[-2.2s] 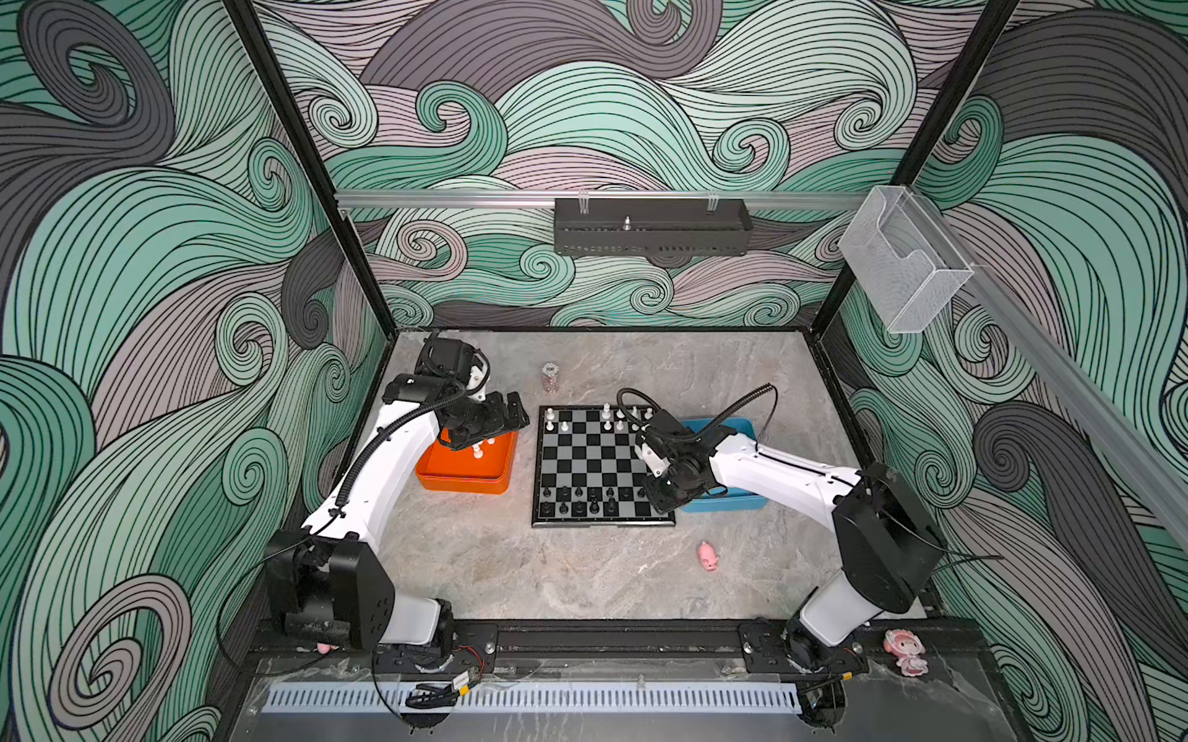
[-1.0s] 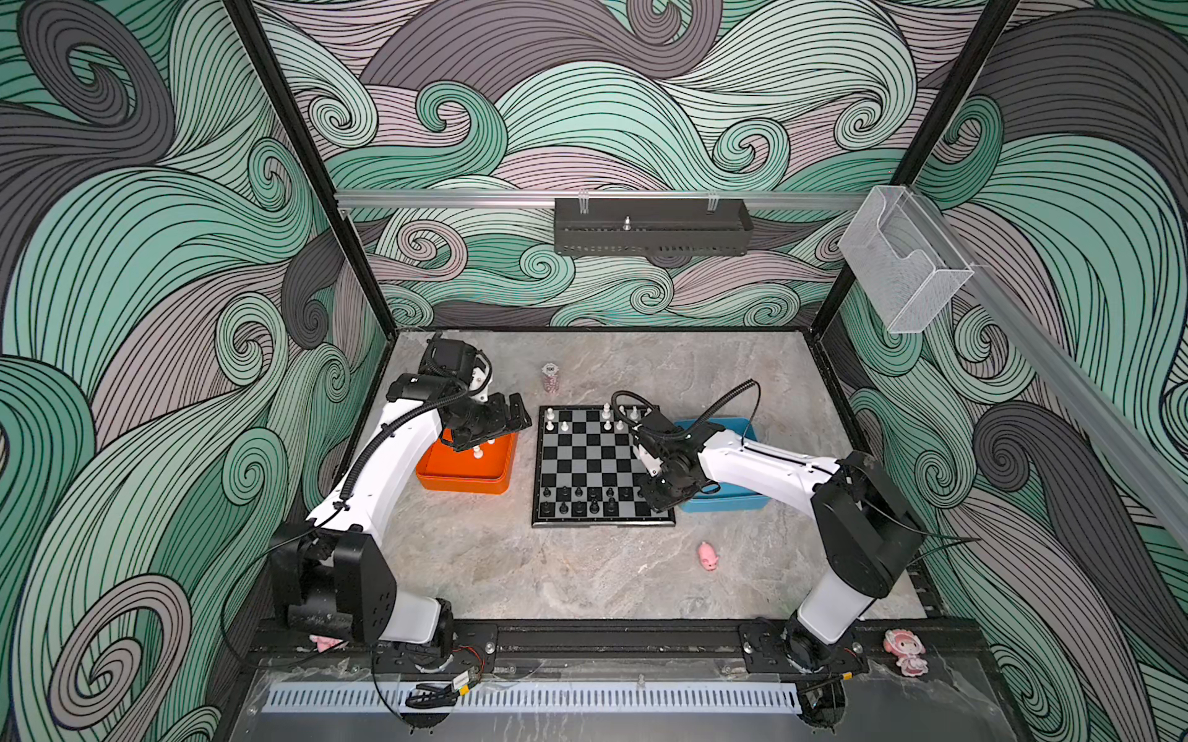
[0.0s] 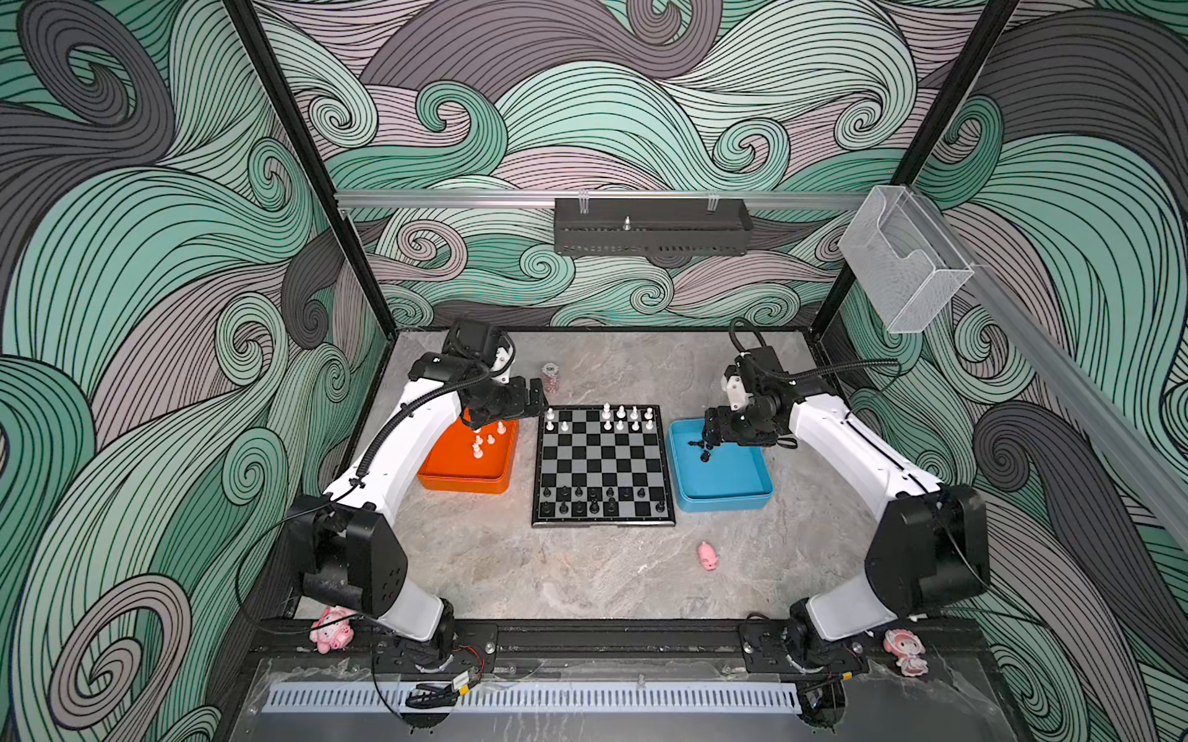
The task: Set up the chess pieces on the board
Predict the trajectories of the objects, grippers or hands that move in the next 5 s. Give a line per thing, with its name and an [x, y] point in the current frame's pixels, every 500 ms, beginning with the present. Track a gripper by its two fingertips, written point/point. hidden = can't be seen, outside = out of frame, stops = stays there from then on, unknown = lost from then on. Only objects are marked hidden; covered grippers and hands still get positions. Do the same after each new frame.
black chess piece: [705, 454] [705, 454] [705, 454] [705, 454] [705, 454] [705, 454] [707, 453] [711, 449] [711, 449] [705, 453] [676, 469]
robot's right gripper: [703, 437]/[740, 438] [706, 446]/[723, 444] [703, 448]/[714, 447] [702, 450]/[711, 449] [701, 456]/[710, 455] [703, 456]/[708, 456] [707, 452]/[710, 451] [711, 449]/[715, 448] [712, 449]/[715, 449] [706, 452]/[709, 452] [664, 472]/[667, 471]

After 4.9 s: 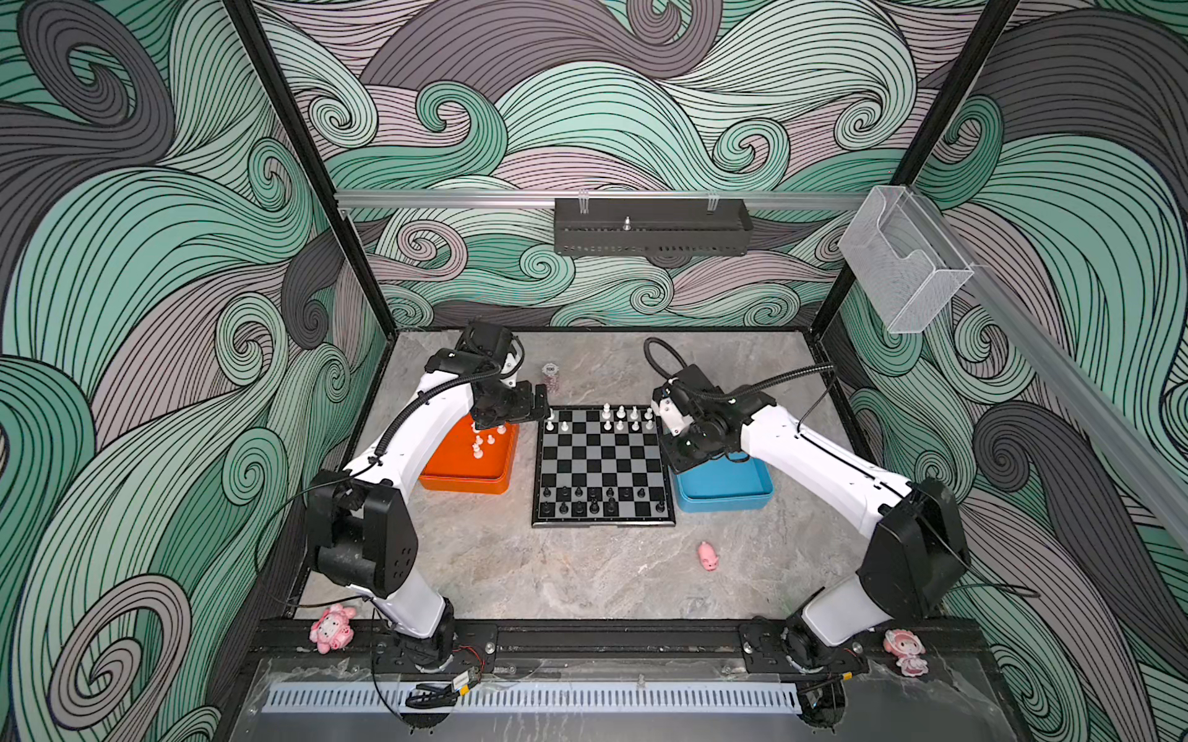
black chess piece: [676, 469] hidden hidden hidden hidden hidden hidden hidden [644, 508] stops
robot's left gripper: [507, 421]/[550, 414] [503, 426]/[546, 418] [502, 427]/[546, 419] [501, 429]/[544, 420] [500, 431]/[544, 423] [501, 431]/[544, 423] [500, 431]/[544, 422] [500, 431]/[544, 423] [501, 431]/[544, 423] [504, 421]/[547, 412] [549, 412]/[592, 413]
robot's right gripper: [670, 460]/[674, 458] [651, 497]/[655, 495] [644, 502]/[648, 500] [642, 505]/[646, 503] [642, 507]/[645, 505] [641, 508]/[646, 506] [641, 508]/[646, 506] [637, 510]/[649, 503] [630, 482]/[649, 473] [683, 433]/[714, 431] [705, 442]/[733, 441]

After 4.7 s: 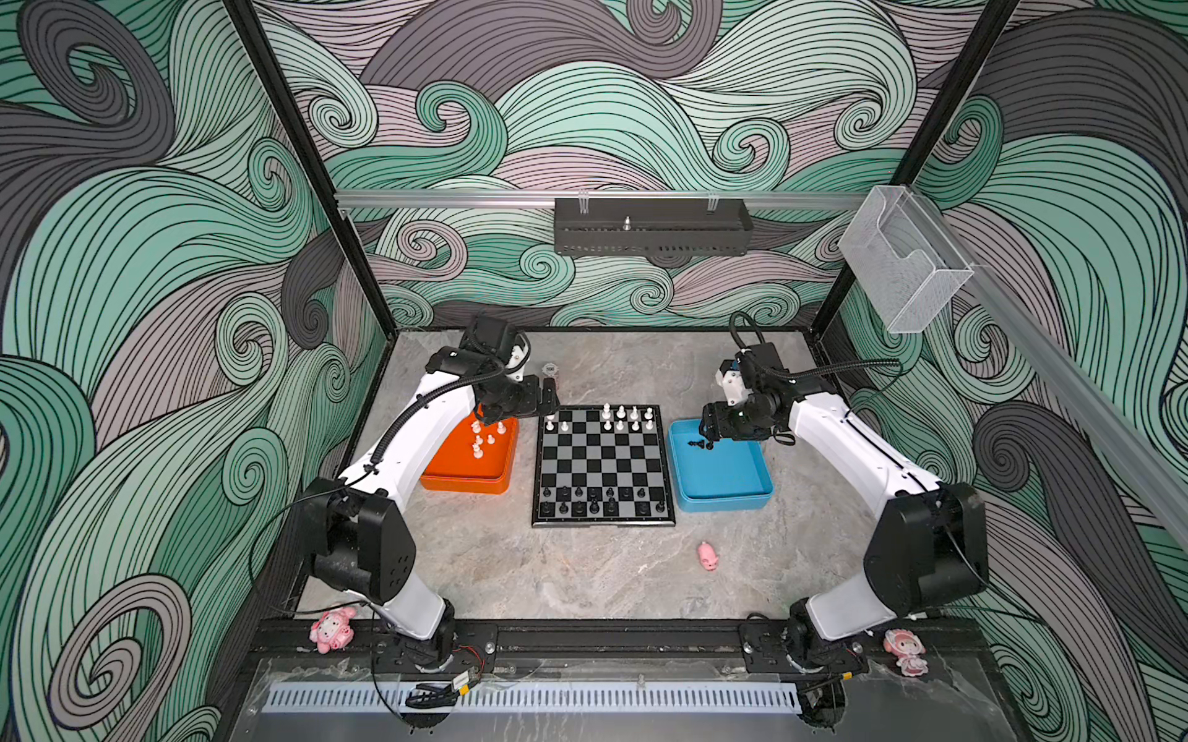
robot's left gripper: [517, 413]/[560, 407] [566, 418]/[608, 424] [571, 424]/[612, 432] [571, 425]/[612, 434] [570, 425]/[612, 434] [570, 425]/[612, 434] [570, 425]/[612, 434] [563, 422]/[606, 429] [552, 418]/[595, 423] stops
robot's right gripper: [700, 431]/[732, 431] [707, 439]/[728, 438] [710, 435]/[721, 435] [709, 438]/[719, 438] [706, 441]/[718, 440] [706, 443]/[717, 443] [709, 438]/[715, 438] [709, 431]/[718, 430] [689, 445]/[705, 440] stops

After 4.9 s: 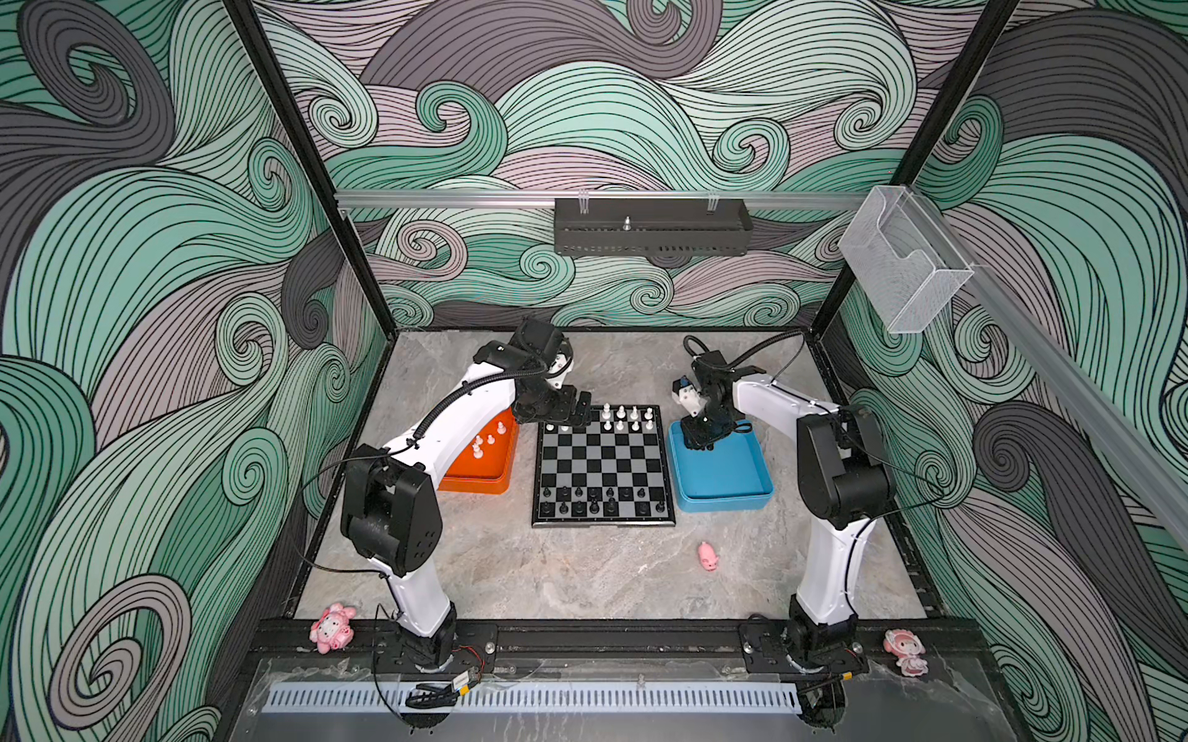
black chess piece: [696, 447] hidden hidden hidden hidden hidden hidden hidden [660, 447] [639, 446] [618, 445]
robot's left gripper: [548, 418]/[590, 421] [549, 422]/[591, 425] [549, 423]/[592, 425] [550, 424]/[592, 426] [550, 426]/[592, 428] [550, 426]/[592, 428] [550, 426]/[592, 428] [555, 412]/[585, 398] [574, 422]/[594, 408] [578, 439]/[596, 425] [585, 441]/[599, 431]
robot's right gripper: [687, 446]/[701, 439] [688, 455]/[702, 448] [688, 457]/[703, 451] [686, 465]/[701, 459] [687, 466]/[699, 461] [688, 467]/[698, 463] [690, 461]/[697, 458] [689, 439]/[696, 436] [643, 456]/[648, 451] [621, 453]/[626, 447] [607, 455]/[612, 449]

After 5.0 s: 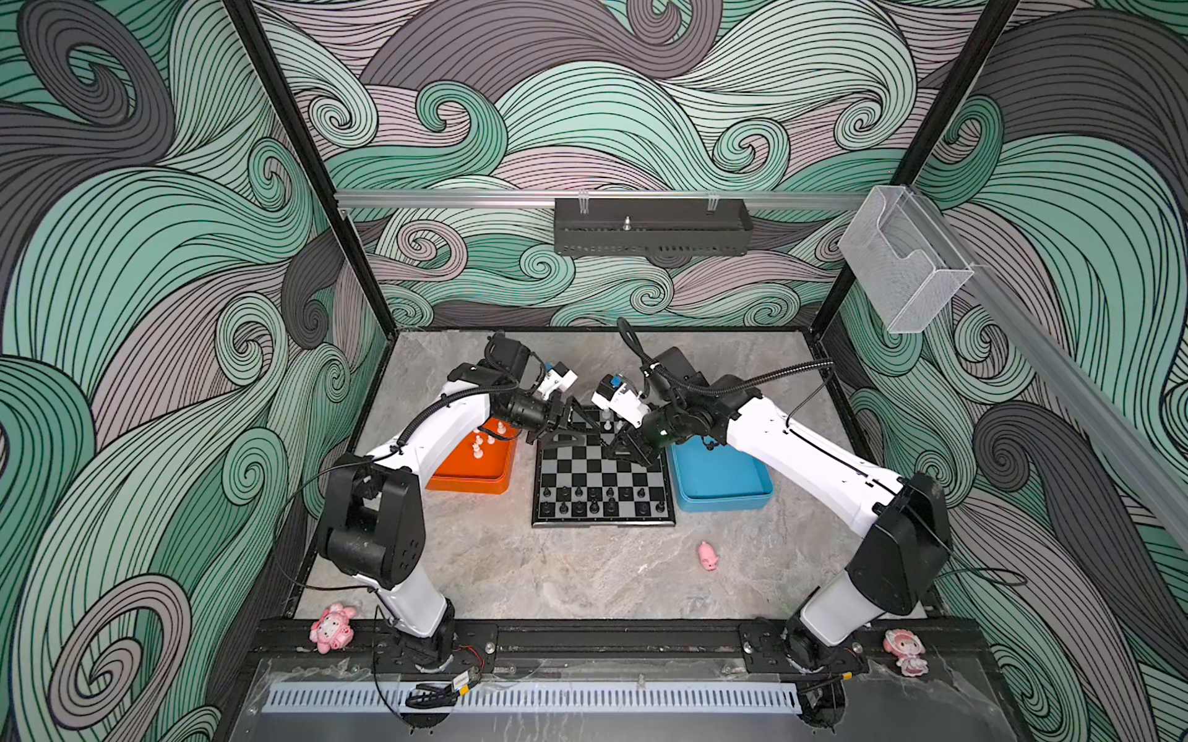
robot's left gripper: [585, 441]/[599, 431] [592, 446]/[600, 440] [593, 445]/[599, 440] [595, 446]/[599, 443] [593, 445]/[602, 438] [595, 443]/[601, 439] [596, 443]/[598, 441] [596, 443]/[598, 441] [591, 438]/[593, 437] [602, 465]/[605, 466] [622, 487]/[625, 488]
robot's right gripper: [607, 455]/[612, 449] [604, 455]/[608, 449] [602, 456]/[606, 449] [599, 455]/[604, 449] [599, 455]/[603, 449] [599, 455]/[603, 449] [599, 455]/[603, 449] [598, 457]/[606, 445] [603, 465]/[620, 441] [674, 428]/[701, 416] [678, 437]/[706, 428]

